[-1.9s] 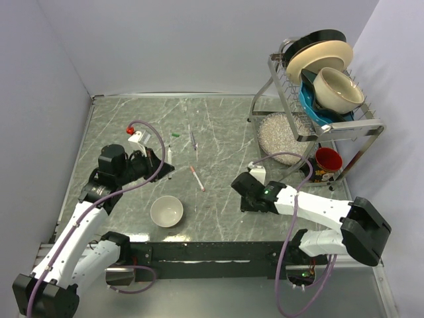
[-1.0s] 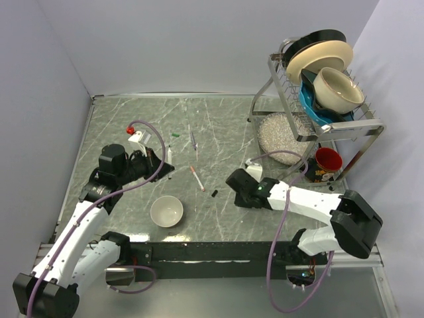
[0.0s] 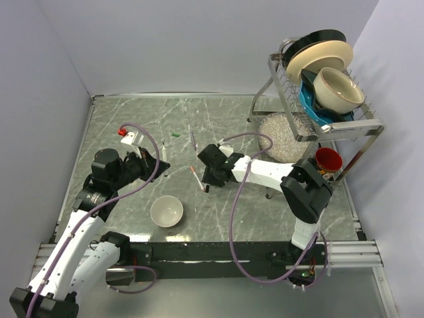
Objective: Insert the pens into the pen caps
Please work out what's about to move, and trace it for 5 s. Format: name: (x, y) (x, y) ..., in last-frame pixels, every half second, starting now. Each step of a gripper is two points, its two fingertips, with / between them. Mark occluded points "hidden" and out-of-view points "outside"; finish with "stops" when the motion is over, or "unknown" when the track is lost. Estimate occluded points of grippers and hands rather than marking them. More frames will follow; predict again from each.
white marker with black tip: (164, 159) (164, 159) (164, 159) (164, 159) (176, 175) (197, 186) (202, 188) stops
black pen cap: (207, 189) (207, 190) (207, 190) (210, 192) (215, 182) (211, 164) (208, 161) (205, 163) (204, 165) stops
robot's left gripper: (168, 164)/(168, 164) (168, 164)/(168, 164) (168, 164)/(168, 164) (168, 164)/(169, 164) (179, 180)/(179, 180) (201, 192)/(201, 192) (205, 194)/(205, 194) stops
robot's right gripper: (206, 181)/(212, 183) (207, 185)/(211, 186) (208, 187)/(210, 187) (209, 187)/(211, 187) (216, 177)/(217, 177) (212, 158)/(213, 159) (209, 155)/(210, 155) (206, 158)/(207, 158) (205, 160)/(206, 160) (205, 161)/(207, 161) (204, 164)/(205, 164)

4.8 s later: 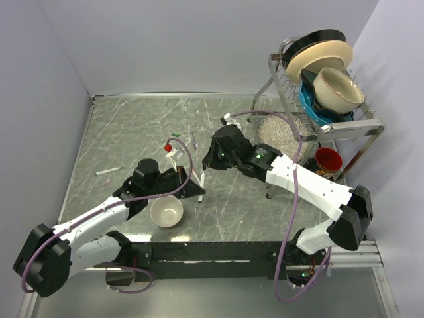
robot's left gripper: (204, 191)/(204, 191) (204, 192)/(204, 192) (204, 189)/(204, 189) (203, 182)/(203, 182) (203, 185)/(203, 186) (202, 189)/(202, 189) (204, 189)/(204, 190) (207, 191)/(207, 191) (207, 190)/(207, 190) (202, 188)/(202, 188) (197, 185)/(197, 186)
robot's right gripper: (205, 161)/(206, 162) (205, 167)/(206, 168) (201, 164)/(202, 164) (195, 164)/(200, 163) (193, 158)/(202, 155) (191, 158)/(199, 155) (195, 166)/(196, 165) (200, 168)/(201, 168) (202, 169)/(203, 169) (195, 166)/(196, 166) (190, 165)/(191, 165)

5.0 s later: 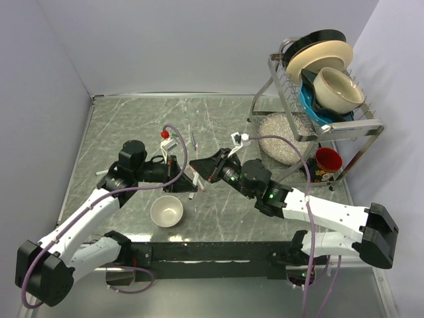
white marker with black tip: (194, 183) (191, 183) (187, 180) (179, 158) (173, 150) (179, 168) (187, 175) (191, 180) stops
black pen cap: hidden hidden hidden (178, 143) (170, 135) (177, 156) (184, 162) hidden (187, 170) stops
robot's left gripper: (197, 185)/(197, 186) (193, 184)/(193, 185) (190, 185)/(190, 185) (182, 162)/(183, 163) (174, 152)/(175, 152) (180, 172)/(181, 172) (190, 181)/(191, 180) (192, 185)/(194, 184) (183, 176)/(190, 173) (119, 157)/(126, 148) (114, 147)/(117, 145)
robot's right gripper: (189, 165)/(191, 165) (186, 165)/(187, 165) (181, 163)/(183, 162) (179, 179)/(190, 178) (201, 186)/(213, 184) (208, 188)/(221, 185) (209, 187)/(221, 184) (209, 188)/(221, 185) (209, 188)/(222, 185) (212, 190)/(225, 187) (213, 190)/(226, 186)

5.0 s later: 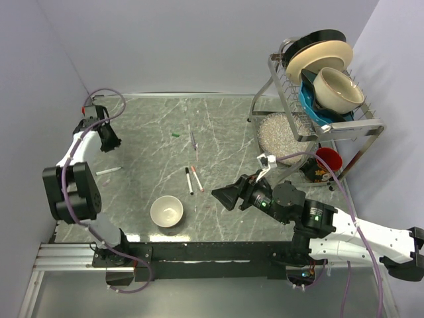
white marker with green tip: (109, 171) (109, 171) (109, 171) (109, 171) (109, 171) (109, 171) (112, 170) (118, 167) (124, 166) stops
robot's left gripper: (113, 148)/(117, 146) (101, 162)/(116, 156) (99, 122)/(115, 118) (109, 147)/(122, 148) (112, 173)/(122, 177) (110, 165)/(120, 170) (115, 167)/(119, 169) (124, 161)/(124, 161) (140, 158)/(140, 158) (131, 156)/(133, 157) (121, 163)/(127, 166)
robot's right gripper: (213, 190)/(226, 186) (217, 193)/(231, 187) (221, 193)/(233, 187) (230, 192)/(241, 186) (230, 194)/(244, 186) (230, 193)/(244, 186) (227, 192)/(242, 185) (228, 191)/(243, 184) (227, 191)/(242, 184) (222, 194)/(236, 188) (219, 195)/(234, 188)

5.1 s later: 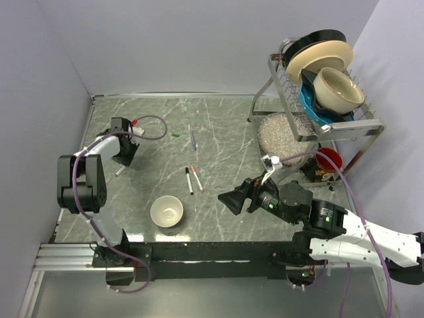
white marker with green tip: (124, 167) (124, 166) (127, 165) (134, 164) (155, 160) (172, 161) (178, 165) (178, 167) (177, 168) (176, 168) (170, 166)
robot's left gripper: (120, 162)/(126, 165) (122, 167)/(125, 168) (127, 167)/(133, 168) (133, 168)/(133, 168) (157, 156)/(157, 156) (173, 163)/(173, 163) (180, 166)/(180, 166) (181, 168)/(184, 172) (181, 169)/(183, 170) (183, 171)/(184, 172) (178, 168)/(179, 168)
robot's right gripper: (219, 195)/(235, 188) (221, 194)/(236, 187) (223, 194)/(238, 187) (221, 194)/(235, 188) (192, 194)/(209, 189) (178, 159)/(196, 161) (174, 154)/(184, 156) (176, 154)/(176, 154) (173, 155)/(174, 155) (172, 155)/(173, 155) (166, 142)/(182, 139)

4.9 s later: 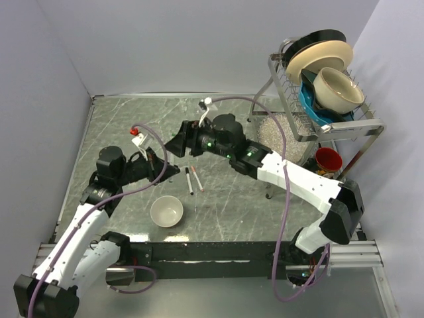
white marker with green tip: (171, 166) (160, 160) (156, 158) stops
green pen cap: (176, 135) (176, 135) (176, 135) (176, 135) (175, 136) (174, 138) (173, 140) (171, 144) (169, 148) (167, 156) hidden
robot's left gripper: (178, 168)/(179, 169) (168, 160)/(169, 160) (162, 159)/(163, 159) stops
robot's right gripper: (165, 145)/(181, 142) (174, 104)/(189, 105) (172, 132)/(186, 135) (167, 120)/(179, 125) (167, 124)/(179, 132) (165, 125)/(175, 133) (162, 132)/(171, 137) (162, 137)/(172, 141) (158, 146)/(167, 147) (159, 158)/(166, 156) (161, 167)/(170, 161)

